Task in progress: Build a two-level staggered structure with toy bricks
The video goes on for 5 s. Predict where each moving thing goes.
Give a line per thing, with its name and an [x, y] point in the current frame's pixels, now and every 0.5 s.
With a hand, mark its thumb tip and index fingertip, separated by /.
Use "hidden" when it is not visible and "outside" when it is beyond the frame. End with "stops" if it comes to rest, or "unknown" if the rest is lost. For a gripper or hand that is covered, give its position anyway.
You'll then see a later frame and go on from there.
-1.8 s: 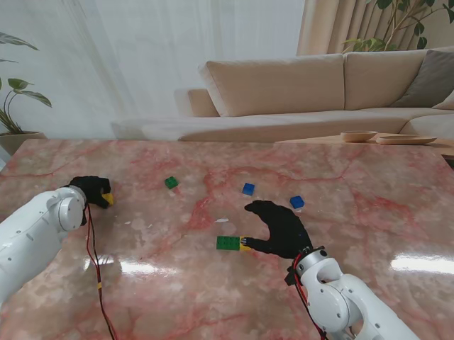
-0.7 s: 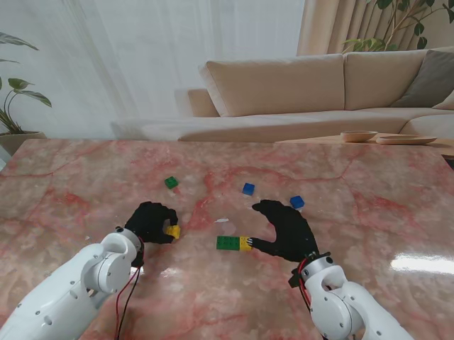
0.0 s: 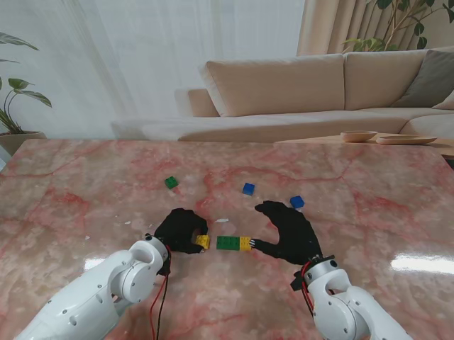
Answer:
left hand: [202, 249]/[204, 232] [209, 249]/[211, 232] [209, 250]/[212, 232] [209, 250]/[213, 232] [207, 250]/[212, 232] [207, 249]/[211, 232] [208, 249]/[211, 232] [210, 249]/[212, 232] [209, 249]/[212, 232] [209, 249]/[211, 231] [209, 248]/[212, 224]

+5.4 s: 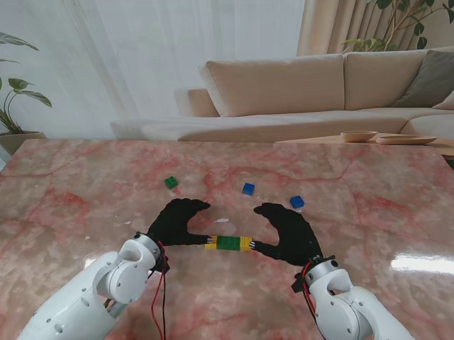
blue toy brick: [297, 202] [297, 202] [297, 202] [297, 202] [297, 202] [297, 202] [297, 202] [297, 202] [297, 204] [294, 207] [284, 211]
left hand: [211, 240]/[209, 205] [204, 227]/[199, 205] [194, 232]/[192, 210] stops
right hand: [250, 244]/[255, 210] [253, 240]/[257, 206] [255, 233]/[259, 200] [271, 220]/[274, 191] [292, 210]/[287, 179] [299, 209]/[291, 179] [301, 210]/[293, 184] [300, 210]/[293, 191] [299, 210]/[295, 195] [294, 213]/[292, 199] [283, 219]/[283, 203]

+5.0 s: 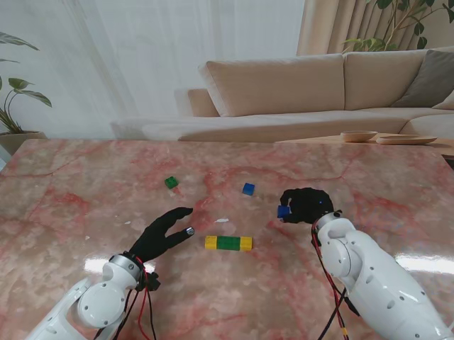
blue toy brick: [284, 211] [263, 221] [249, 233] [243, 236] stops
right hand: [283, 219]/[283, 203] [262, 229]/[263, 212] [247, 241]/[250, 223] [241, 244]/[243, 227] [240, 246]/[243, 229] stops

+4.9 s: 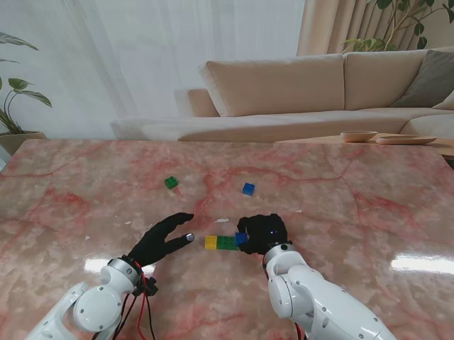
right hand: [240, 248]/[241, 230] [240, 247]/[241, 228] [236, 248]/[239, 222] [238, 233]/[239, 220] [241, 233]/[239, 226] [241, 237]/[238, 230] [240, 239]/[238, 232] [240, 238]/[237, 232] [239, 238]/[236, 231] [240, 238]/[237, 228] [240, 235]/[240, 219]

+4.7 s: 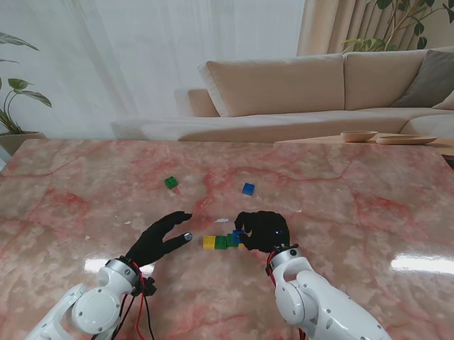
left hand: [191, 236]/[191, 215] [191, 234]/[191, 214] [191, 232]/[191, 211] [191, 230]/[191, 210] [192, 226]/[192, 205] [191, 222]/[191, 202] [189, 217]/[189, 198] [187, 206]/[186, 187] [180, 187]/[181, 170] [173, 181]/[175, 162] [172, 185]/[167, 164]
right hand: [240, 237]/[238, 227] [240, 234]/[241, 214] [238, 244]/[240, 213] [237, 248]/[239, 218] [237, 248]/[239, 223] [240, 248]/[238, 227] [240, 248]/[238, 229] stops

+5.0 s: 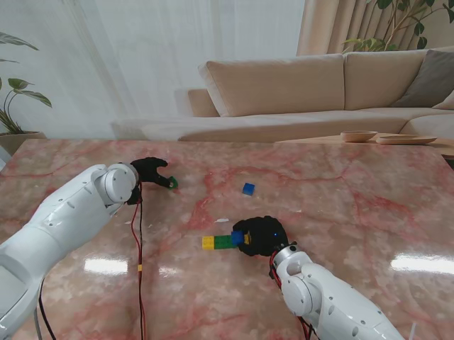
green toy brick: [171, 183] [171, 183] [172, 186] [173, 188] [176, 189] [185, 189] [198, 201] [211, 221] [219, 234] stops
left hand: [172, 185]/[167, 164] [172, 189]/[165, 172] [176, 193]/[172, 178] [173, 195]/[172, 180] [175, 195]/[174, 182] [184, 195]/[181, 182] [196, 208]/[194, 194] [210, 228]/[207, 213] [216, 242]/[216, 225] stops

